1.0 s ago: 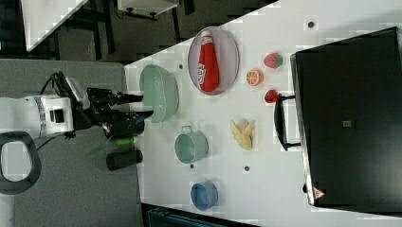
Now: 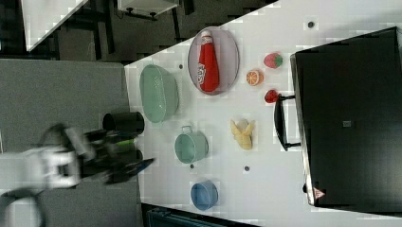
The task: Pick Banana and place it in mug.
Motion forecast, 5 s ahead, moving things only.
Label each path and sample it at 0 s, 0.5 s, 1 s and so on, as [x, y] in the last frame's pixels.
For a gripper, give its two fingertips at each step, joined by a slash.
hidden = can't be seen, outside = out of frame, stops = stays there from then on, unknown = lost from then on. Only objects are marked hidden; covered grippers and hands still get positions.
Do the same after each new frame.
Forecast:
peeled toy banana: [243, 134] [243, 134] [244, 135] [245, 135] [246, 136] [231, 140] [207, 145] [183, 151] [173, 155] [167, 159] [161, 163]
robot gripper: [155, 159]/[136, 147] [209, 161]/[192, 146] [237, 155]/[223, 143] [244, 145]/[233, 137] [250, 135]/[244, 132] [235, 135]/[230, 134] [209, 141]/[204, 139] [183, 146]/[179, 144] [173, 151]/[169, 149] [168, 155]/[164, 153] [162, 160]/[159, 157]

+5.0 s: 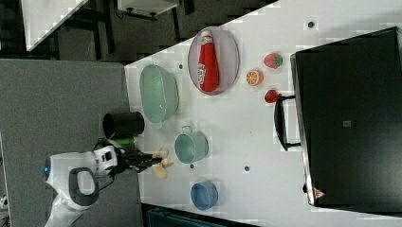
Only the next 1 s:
peeled toy banana: [161, 163] [181, 148] [187, 144]
robot gripper: [162, 160]/[158, 157] [177, 160]/[166, 150] [166, 156]/[152, 143]

